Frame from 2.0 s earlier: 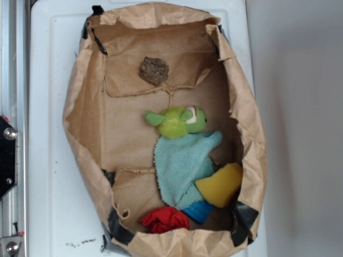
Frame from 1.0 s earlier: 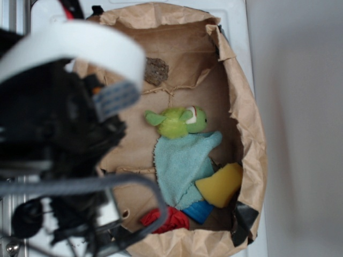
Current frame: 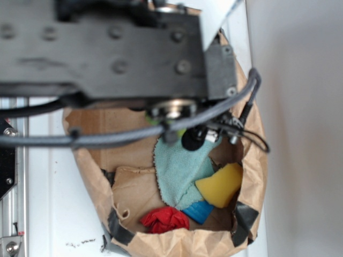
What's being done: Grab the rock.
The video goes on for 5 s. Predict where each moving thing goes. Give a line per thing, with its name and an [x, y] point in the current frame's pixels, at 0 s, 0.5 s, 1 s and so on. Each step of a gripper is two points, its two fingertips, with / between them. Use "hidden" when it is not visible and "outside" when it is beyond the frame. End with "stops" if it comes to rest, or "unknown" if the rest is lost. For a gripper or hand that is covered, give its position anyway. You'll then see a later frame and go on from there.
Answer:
black robot gripper: [180, 96]/[174, 46] [181, 94]/[176, 43] [181, 91]/[176, 43] [178, 88]/[174, 43] [173, 87]/[169, 44] [167, 87]/[164, 45] [162, 80]/[162, 43] [154, 79]/[157, 43] [159, 78]/[162, 43] [165, 77]/[169, 43] [165, 76]/[169, 45]

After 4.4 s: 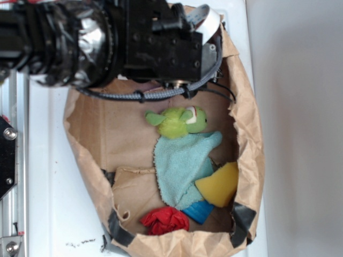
green plush toy: [177, 122] [177, 122] [177, 122] [177, 122] [177, 122] [177, 122] [177, 122] [177, 122] [177, 122] [170, 140] [167, 140]
black robot gripper: [165, 78]/[169, 43] [165, 76]/[169, 45] [165, 75]/[169, 47] [164, 76]/[167, 49] [158, 86]/[161, 51] [160, 90]/[165, 53] [163, 99]/[174, 62] [163, 104]/[177, 66] [160, 111]/[169, 75] [162, 126]/[151, 88] [160, 122]/[151, 102]

